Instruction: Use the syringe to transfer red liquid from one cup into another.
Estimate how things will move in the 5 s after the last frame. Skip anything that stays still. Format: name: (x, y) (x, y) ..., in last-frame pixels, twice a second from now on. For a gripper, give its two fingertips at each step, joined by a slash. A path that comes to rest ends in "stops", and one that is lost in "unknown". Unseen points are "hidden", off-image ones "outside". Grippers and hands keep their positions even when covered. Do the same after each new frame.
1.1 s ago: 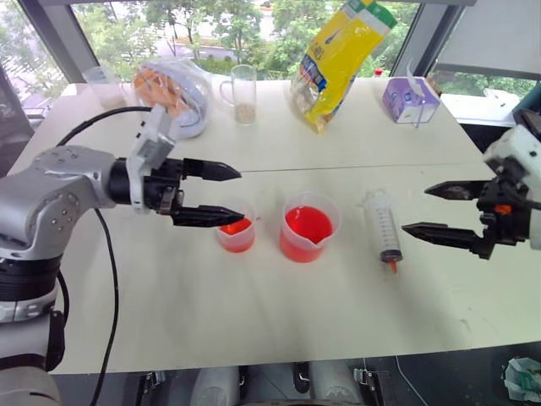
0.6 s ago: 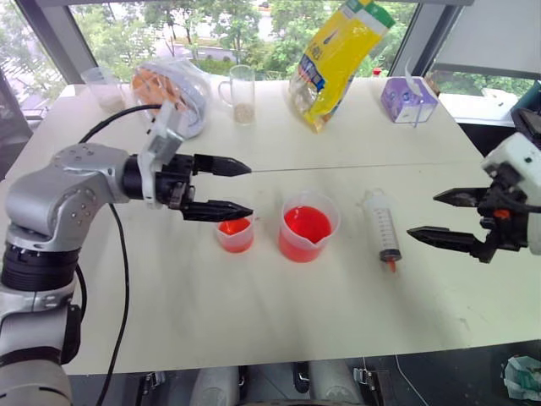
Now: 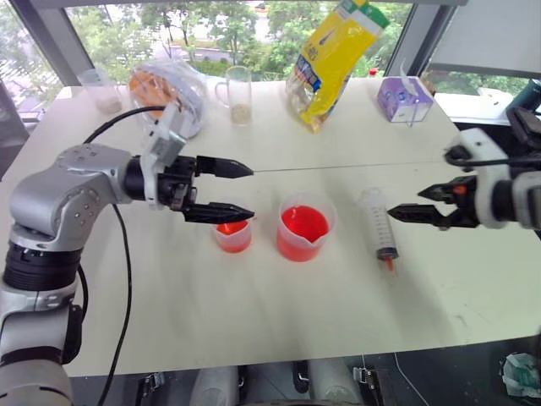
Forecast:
clear plastic syringe: (381, 226) (385, 228) (388, 228) (391, 151) (340, 134) (308, 188) (307, 188) (308, 187) (309, 184) (309, 182) (308, 175)
left gripper: (254, 173)/(255, 214) (255, 177)/(259, 217) (253, 175)/(258, 216) (263, 144)/(267, 184) (281, 122)/(284, 162) (306, 124)/(309, 165) (312, 143)/(317, 173) (314, 145)/(320, 168) (315, 141)/(322, 164) (314, 136)/(321, 159) (308, 129)/(314, 155)
right gripper: (386, 212)/(417, 194) (370, 224)/(379, 216) (369, 227)/(379, 213) (368, 149)/(389, 141) (313, 142)/(347, 123) (288, 192)/(313, 175) (288, 192)/(313, 175) (289, 191)/(314, 175) (290, 191)/(315, 175) (290, 193)/(314, 176) (290, 188)/(315, 171)

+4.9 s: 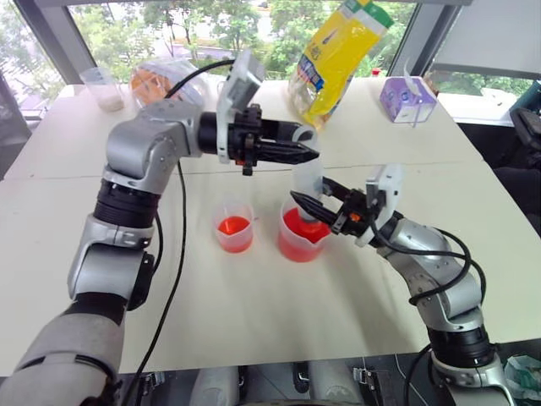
clear plastic syringe: (308, 178) (311, 162) (265, 97) (243, 118) (236, 150) (230, 160) (229, 165) (221, 164) (221, 167) (239, 146) (314, 93)
left gripper: (313, 131)/(320, 154) (290, 119)/(293, 161) (231, 58)/(237, 101) (222, 77)/(232, 115) (202, 96)/(210, 140) (217, 79)/(229, 119) (232, 99)/(234, 107) (223, 108)/(226, 117) (223, 113)/(226, 122) (214, 104)/(221, 127) (222, 129)/(230, 163)
right gripper: (290, 191)/(314, 174) (291, 176)/(317, 158) (239, 115)/(275, 95) (219, 138)/(250, 121) (217, 164)/(243, 147) (212, 173)/(238, 156) (211, 180)/(237, 162) (203, 178)/(228, 158) (203, 178)/(228, 158) (220, 150)/(247, 135) (295, 85)/(320, 79)

